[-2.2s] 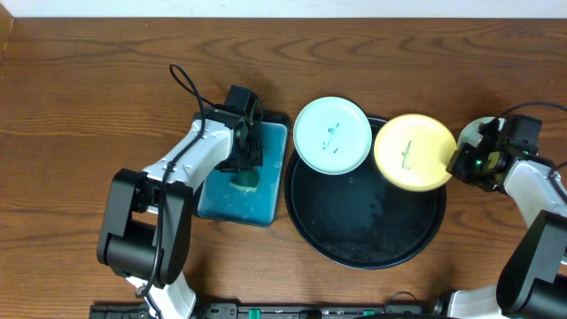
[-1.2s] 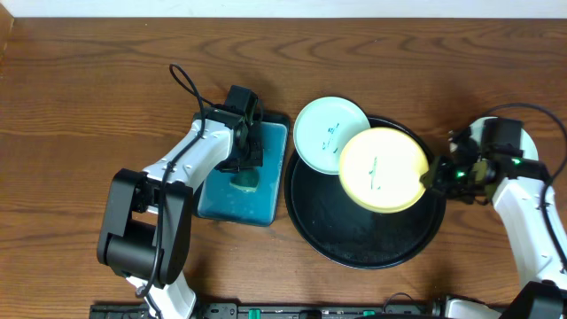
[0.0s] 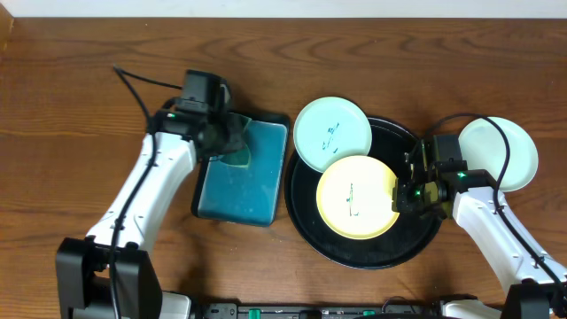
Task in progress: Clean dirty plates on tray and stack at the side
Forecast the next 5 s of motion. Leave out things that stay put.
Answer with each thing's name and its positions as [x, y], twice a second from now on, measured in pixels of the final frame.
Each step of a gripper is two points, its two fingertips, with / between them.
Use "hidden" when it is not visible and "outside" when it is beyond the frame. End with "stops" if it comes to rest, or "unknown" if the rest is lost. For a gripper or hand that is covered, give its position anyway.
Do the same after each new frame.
yellow plate: [359, 198] [359, 198] [358, 198] [359, 204] [359, 206] [359, 209] [360, 211] stops
green and yellow sponge: [236, 141] [234, 137] [229, 135] [230, 135] [230, 141] [230, 147] [237, 154] [269, 160] [306, 174] [352, 210] [360, 221]
robot's left gripper: [233, 139]/[235, 139] [231, 136]/[232, 136] [224, 133]/[225, 133] [224, 133]/[226, 133] [225, 133]/[226, 133] [225, 134]/[226, 134] [224, 149]/[226, 149] [235, 149]/[237, 149] [312, 169]/[314, 170] [357, 210]/[359, 211] [357, 218]/[359, 219]
robot's right gripper: [397, 201]/[397, 201] [398, 200]/[398, 200] [397, 202]/[397, 202] [398, 208]/[398, 208] [399, 217]/[399, 217] [399, 217]/[399, 217] [399, 215]/[399, 215] [399, 217]/[399, 217] [397, 225]/[397, 225] stops

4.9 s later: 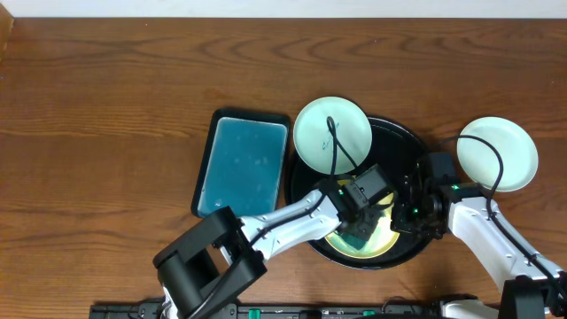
yellow plate: [360, 216] [357, 214] [357, 214] [358, 214] [357, 214] [357, 214] [360, 208] [370, 192] [399, 157] [396, 150] [376, 148]
green and yellow sponge: [364, 226] [342, 201] [355, 211] [363, 216] [337, 190] [275, 162] [246, 161] [241, 172] stops
robot's left gripper: [360, 222]/[361, 223] [338, 196]/[340, 196] [366, 211]/[367, 212] [360, 212]/[361, 213] [333, 183]/[335, 183] [262, 145]/[264, 144] [240, 159]/[242, 159] [238, 166]/[240, 166] stops
robot's right gripper: [397, 225]/[397, 225] [394, 225]/[394, 225] [395, 225]/[395, 225] [395, 225]/[395, 225] [395, 225]/[395, 225] [395, 221]/[395, 221] [394, 222]/[394, 222] [412, 200]/[412, 200] [451, 153]/[451, 153] [438, 145]/[438, 145] [410, 142]/[410, 142]

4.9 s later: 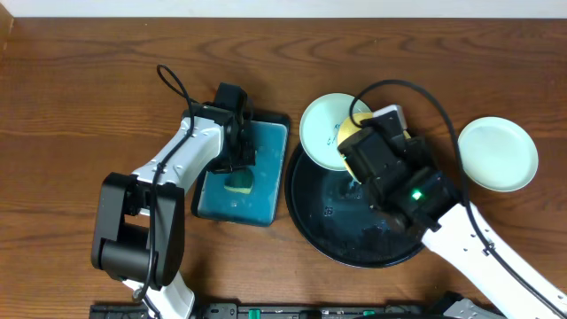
yellow plate: [377, 149] [372, 143] [373, 137] [375, 131] [366, 127] [392, 136] [462, 133] [489, 139] [500, 144] [499, 148] [498, 152]
robot's right gripper: [413, 143]/[413, 143] [402, 141]/[402, 141] [407, 137]/[407, 137] [403, 135]/[403, 135] [399, 133]/[399, 133] [435, 141]/[435, 141] [499, 161]/[499, 161] [518, 173]/[518, 173] [527, 171]/[534, 183] [438, 137]/[452, 145] [376, 128]/[391, 131]

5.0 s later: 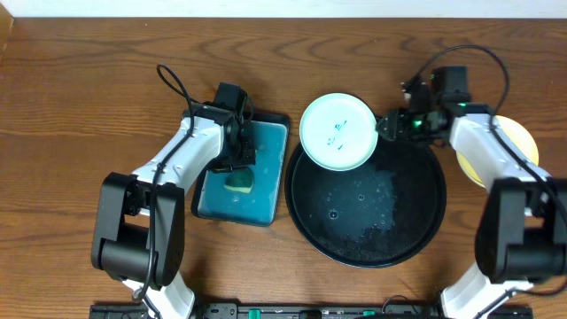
pale green plate: [338, 132] [341, 138] [344, 168] [338, 184] stops
green and yellow sponge: [241, 172] [241, 172] [241, 169] [239, 157] [240, 146] [237, 145] [237, 144] [237, 144] [238, 152] [253, 159] [318, 170]
robot's left gripper: [238, 166]/[240, 165] [238, 165]/[240, 165] [238, 166]/[240, 166] [236, 151]/[237, 151] [235, 144]/[236, 144] [232, 143]/[233, 143] [232, 142]/[233, 142] [232, 142]/[233, 142] [237, 149]/[238, 149] [253, 153]/[255, 154] [321, 157]/[323, 157]
robot's right gripper: [376, 128]/[391, 131] [373, 141]/[373, 141] [382, 170]/[382, 170] [375, 184]/[375, 184] stops

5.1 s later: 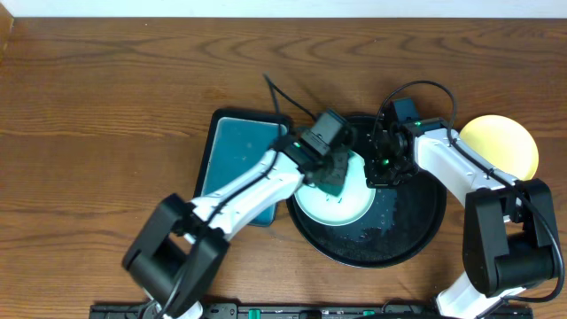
pale green plate: [335, 186] [334, 186] [334, 186] [335, 187] [335, 187] [335, 187] [335, 187] [332, 186] [335, 174] [362, 147] [359, 142]
green and yellow sponge: [335, 173] [325, 180] [322, 184] [327, 186] [333, 188] [299, 173] [258, 154] [235, 169] [236, 177] stops
robot's left gripper: [334, 168]/[336, 168] [333, 183]/[335, 183] [311, 173]/[313, 173] [334, 167]/[336, 167] [333, 184]/[335, 184] [315, 165]/[317, 166] [256, 140]/[258, 140] [230, 166]/[232, 165] [232, 171]/[234, 171] stops
robot's right gripper: [372, 184]/[372, 184] [372, 184]/[372, 184] [371, 184]/[371, 184] [372, 184]/[372, 184] [373, 186]/[373, 186] [372, 185]/[374, 185] [369, 182]/[377, 182] [366, 183]/[366, 183] [370, 165]/[370, 165] [404, 144]/[404, 144] [399, 131]/[399, 131]

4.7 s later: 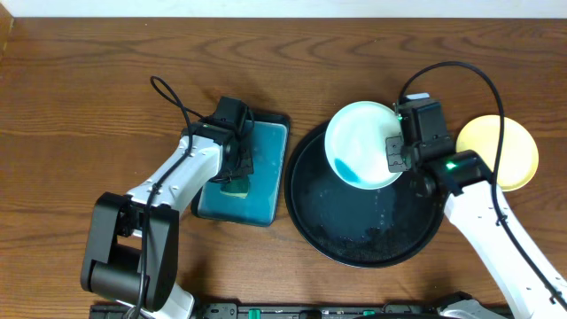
pale green plate: [367, 145] [354, 141] [350, 131] [353, 126] [390, 115] [443, 127] [488, 142] [503, 149] [499, 151] stops
robot's right gripper: [408, 140]/[408, 140] [391, 126]/[391, 126] [378, 119]/[378, 119] [382, 117]/[382, 117] [412, 110]/[412, 110] [487, 140]/[487, 140] [523, 170]/[523, 170] [529, 167]/[537, 181] [463, 152]/[471, 160] [425, 154]/[432, 158] [426, 155]/[434, 159]

